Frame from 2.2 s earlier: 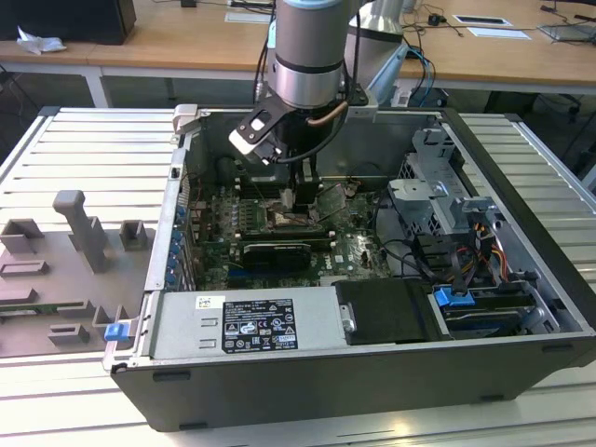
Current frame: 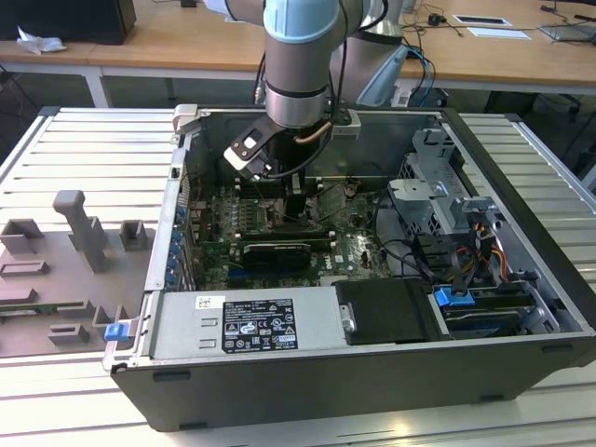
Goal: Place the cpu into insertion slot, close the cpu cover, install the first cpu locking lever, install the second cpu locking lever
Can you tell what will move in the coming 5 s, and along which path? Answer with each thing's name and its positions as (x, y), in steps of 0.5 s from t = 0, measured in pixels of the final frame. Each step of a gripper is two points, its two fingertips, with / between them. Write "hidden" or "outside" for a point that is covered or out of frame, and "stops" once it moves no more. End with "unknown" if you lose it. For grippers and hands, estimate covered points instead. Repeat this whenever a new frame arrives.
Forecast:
gripper: (291, 223)/(288, 203) (291, 224)/(288, 204) (290, 225)/(288, 206) (291, 226)/(288, 207) (291, 227)/(288, 207) (291, 228)/(288, 206) (292, 223)/(289, 201) (290, 208)/(290, 207) (291, 206)/(290, 206) stops

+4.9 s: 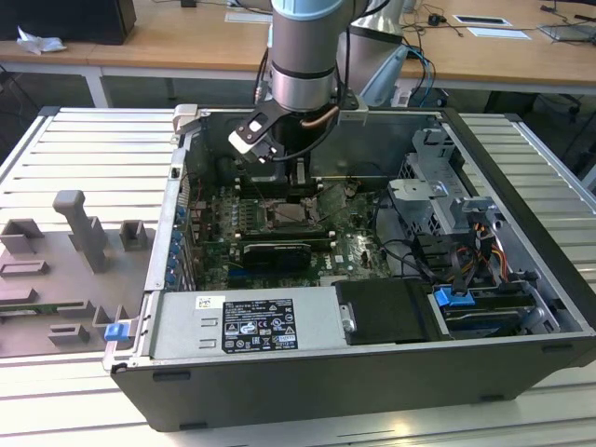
gripper: (294, 204)/(294, 204) (296, 204)/(296, 204) (297, 194)/(297, 194) (298, 187)/(298, 187) (301, 188)/(301, 188) (307, 188)/(307, 188) (311, 188)/(311, 188) (315, 188)/(315, 187) (319, 188)/(319, 187) (324, 188)/(323, 187) (325, 188)/(325, 187)

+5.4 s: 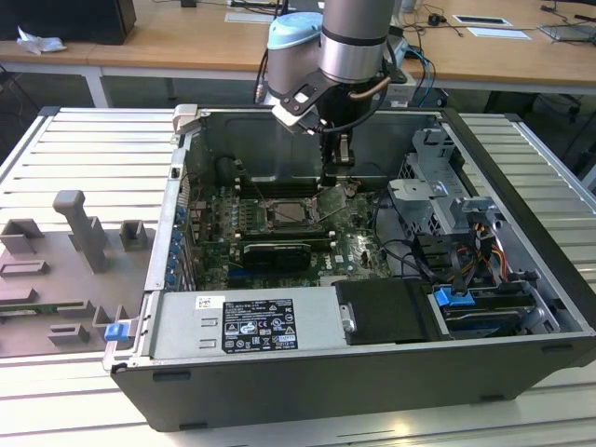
gripper: (328, 187)/(328, 186) (333, 187)/(333, 186) (335, 187)/(335, 187) (336, 188)/(336, 187) (338, 188)/(338, 188) (340, 188)/(340, 188) (342, 189)/(342, 188) (343, 189)/(343, 189) (345, 190)/(345, 189) (350, 190)/(350, 190) (357, 192)/(356, 192)

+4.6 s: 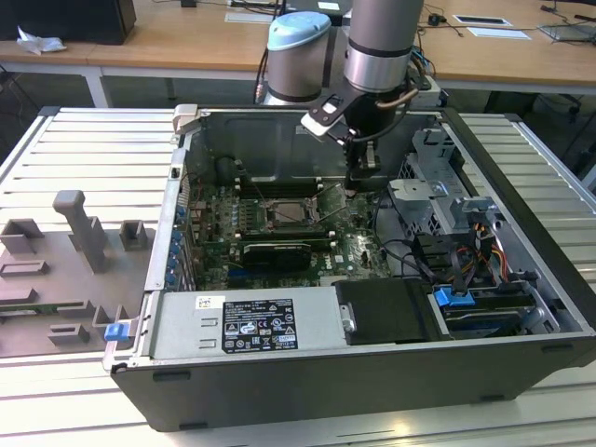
gripper: (351, 190)/(351, 190) (357, 193)/(357, 193) (357, 198)/(357, 198) (352, 199)/(352, 199) (351, 198)/(350, 198) (349, 199)/(349, 198) (348, 198)/(348, 198) (347, 198)/(347, 198) (345, 199)/(345, 198) (341, 199)/(341, 198) (338, 199)/(338, 198)

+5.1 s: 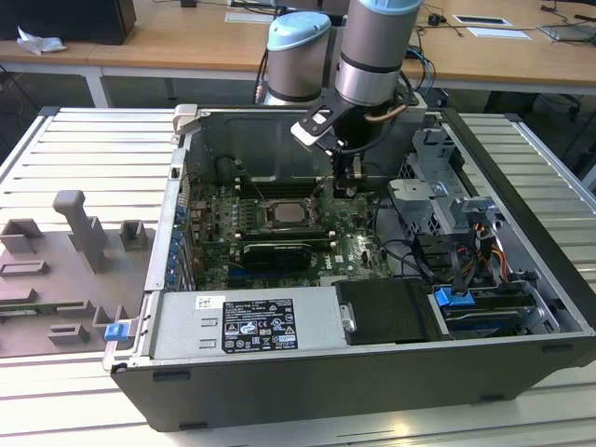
metal CPU socket cover: (320, 197) (317, 197) (314, 197) (311, 197) (301, 205) (291, 213) stops
gripper: (337, 199)/(337, 198) (333, 199)/(333, 199) (329, 199)/(329, 199) (324, 199)/(324, 199) (319, 199)/(319, 199) (313, 200)/(313, 199) (303, 201)/(303, 201) (298, 207)/(298, 206) (294, 208)/(294, 208) stops

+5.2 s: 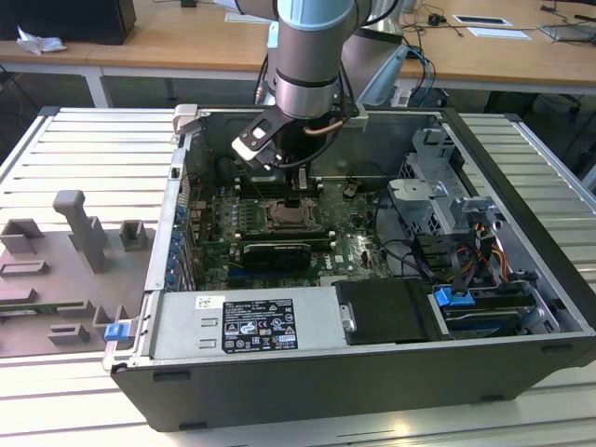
gripper: (292, 208)/(292, 208) (293, 203)/(292, 203) (293, 198)/(293, 197) (293, 197)/(293, 197) (293, 196)/(293, 196) (293, 193)/(293, 193) (294, 191)/(294, 191) (294, 188)/(294, 188) (294, 185)/(294, 185) (294, 182)/(294, 182) (295, 180)/(295, 180)

